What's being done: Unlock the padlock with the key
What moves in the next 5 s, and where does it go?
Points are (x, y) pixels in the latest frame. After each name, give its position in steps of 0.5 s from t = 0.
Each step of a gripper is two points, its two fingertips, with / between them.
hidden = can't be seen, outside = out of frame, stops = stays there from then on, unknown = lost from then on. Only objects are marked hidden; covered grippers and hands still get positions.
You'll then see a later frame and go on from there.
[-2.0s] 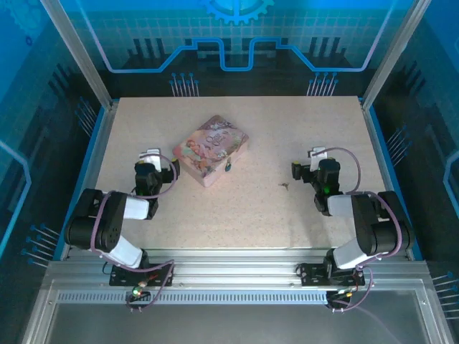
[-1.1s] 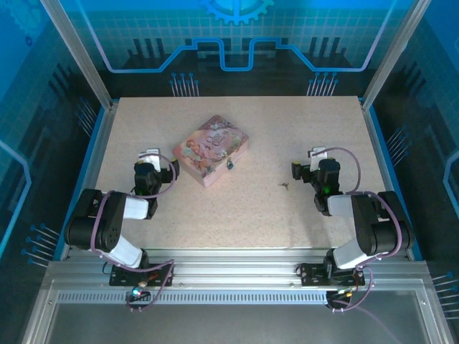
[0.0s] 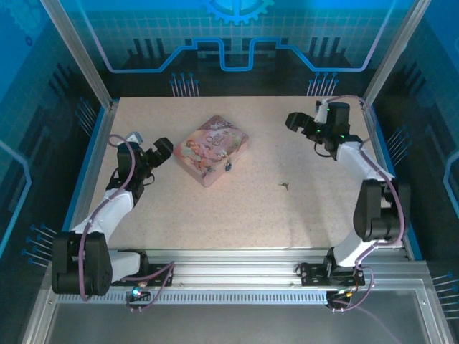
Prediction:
pink illustrated tin box: (211, 150) (211, 150) (211, 150) (223, 154) (236, 157) (241, 157) stops
small blue padlock: (228, 166) (229, 164) (229, 165) (233, 172) (239, 179) (242, 179) stops
robot's left gripper: (150, 155)/(167, 142) (182, 169)/(194, 154) (188, 168)/(198, 154) (190, 166)/(201, 153) (205, 161)/(216, 149) (209, 158)/(220, 146) (199, 159)/(211, 147) (216, 178)/(233, 174) (223, 201)/(242, 202) (222, 206)/(241, 206) (222, 207)/(240, 208)
robot's right gripper: (288, 120)/(305, 128) (246, 127)/(260, 133) (233, 134)/(244, 137) (244, 154)/(255, 155) (258, 165)/(270, 167) (261, 162)/(274, 165) (273, 158)/(287, 161) (290, 172)/(302, 177) (285, 179)/(294, 184) (283, 182)/(290, 185) (286, 183)/(287, 183)

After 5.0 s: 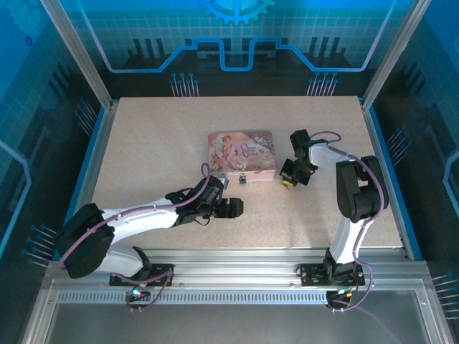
small metal keys on ring: (285, 186) (288, 177) (282, 163) (268, 159) (259, 156) (251, 153) (249, 150) (250, 147) (251, 146) (252, 147) (250, 150)
robot's left gripper: (222, 207)/(240, 208) (223, 202)/(241, 201) (229, 165)/(241, 160) (247, 155)/(253, 151) (250, 152)/(256, 147) (244, 154)/(251, 146) (247, 150)/(249, 145) (249, 148)/(249, 146) (250, 150)/(250, 148) (250, 151)/(250, 150) (248, 153)/(248, 153)
robot's right gripper: (286, 183)/(287, 183) (291, 172)/(291, 172) (282, 154)/(282, 154) (267, 149)/(267, 149) (262, 149)/(262, 149) (256, 151)/(256, 151) (250, 148)/(250, 148) (251, 144)/(252, 144) stops

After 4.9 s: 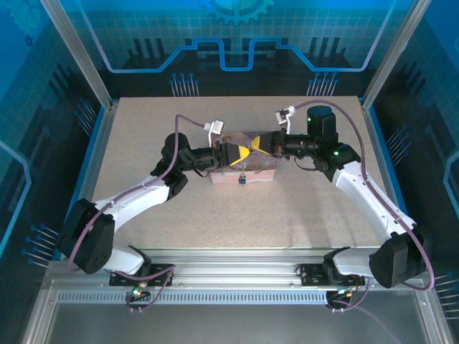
small metal keys on ring: (250, 149) (250, 153) (247, 160) (245, 166) (245, 167) (244, 167) (249, 166) (246, 155) (243, 145) stops
robot's left gripper: (248, 152)/(249, 152) (248, 155)/(248, 155) (244, 158)/(244, 158) (243, 166)/(243, 166) (243, 166)/(243, 166) (233, 161)/(236, 160) (221, 159)/(229, 153) (225, 150)/(231, 140) (241, 147)/(246, 136) (244, 142)/(245, 140) (244, 140)/(244, 140)
robot's right gripper: (253, 144)/(253, 144) (253, 148)/(254, 149) (259, 153)/(262, 155) (250, 158)/(252, 158) (245, 162)/(246, 162) (248, 164)/(248, 163) (252, 161)/(252, 161) (251, 151)/(251, 151) (243, 146)/(244, 146) (244, 145)/(244, 145) (242, 154)/(248, 145)

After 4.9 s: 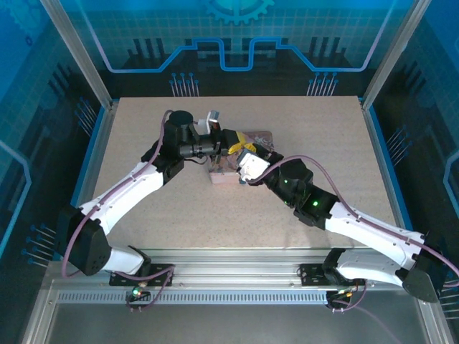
small metal keys on ring: (244, 143) (237, 141) (233, 145) (237, 147) (239, 147) (239, 146) (239, 146) (241, 147) (244, 148) (244, 151) (244, 152)
robot's left gripper: (244, 141)/(245, 140) (236, 138)/(236, 137) (228, 141)/(229, 141) (234, 142)/(235, 142) (238, 139)/(239, 139) (239, 137)/(239, 137) (238, 136)/(238, 136) (235, 142)/(241, 139) (244, 148)/(247, 146) stops
robot's right gripper: (242, 152)/(247, 146) (244, 164)/(256, 151) (259, 149)/(272, 146) (247, 147)/(251, 150) (242, 147)/(243, 148) (240, 146)/(240, 147) (240, 147)/(240, 147) (244, 151)/(244, 151) (245, 153)/(245, 153) (248, 154)/(248, 154) (248, 156)/(248, 156)

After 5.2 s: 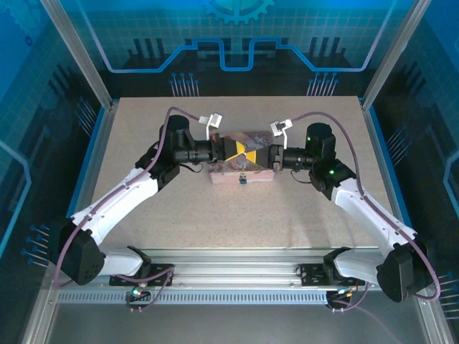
small blue padlock: (242, 180) (242, 180) (242, 180) (242, 180) (242, 180) (242, 180) (242, 180) (242, 179) (242, 178) (244, 175) (250, 172)
small metal keys on ring: (244, 153) (244, 151) (243, 149) (243, 148) (246, 150) (262, 149) (270, 148) (272, 147) (274, 146) (271, 146) (270, 148)
robot's left gripper: (244, 149)/(244, 149) (243, 147)/(243, 147) (242, 144)/(242, 144) (242, 144)/(242, 144) (240, 145)/(243, 142) (226, 162)/(239, 155) (231, 186)/(248, 188) (237, 182)/(255, 186) (237, 180)/(256, 185) (240, 177)/(259, 182) (247, 177)/(260, 182)
robot's right gripper: (248, 155)/(248, 155) (252, 153)/(255, 154) (248, 152)/(250, 152) (246, 153)/(247, 153) (247, 154)/(247, 154) (267, 154)/(267, 154) (280, 145)/(281, 145) (283, 138)/(283, 138) (280, 141)/(280, 141) (276, 142)/(276, 142) (275, 145)/(275, 145)

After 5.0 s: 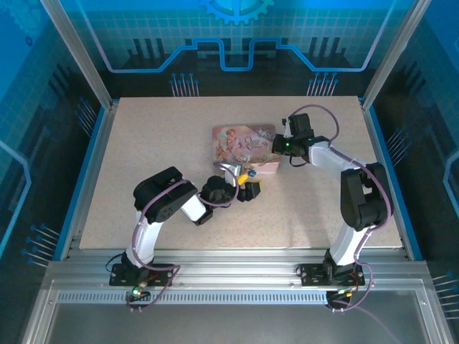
small blue padlock: (250, 172) (247, 172) (244, 171) (244, 172) (244, 172) (245, 172) (245, 171) (250, 171) (249, 171) (244, 172) (241, 173)
small metal keys on ring: (270, 149) (270, 141) (269, 133) hidden hidden hidden hidden hidden hidden hidden hidden
robot's left gripper: (247, 176)/(260, 182) (249, 178)/(260, 182) (238, 185)/(250, 189) (234, 187)/(247, 189) (238, 184)/(252, 185) (237, 175)/(253, 177) (239, 174)/(258, 177) (248, 175)/(264, 179) (250, 175)/(264, 178) (236, 176)/(251, 177) (237, 175)/(253, 176)
robot's right gripper: (275, 145)/(275, 145) (272, 146)/(273, 146) (273, 122)/(273, 122) (264, 117)/(264, 117) (263, 123)/(263, 123) stops

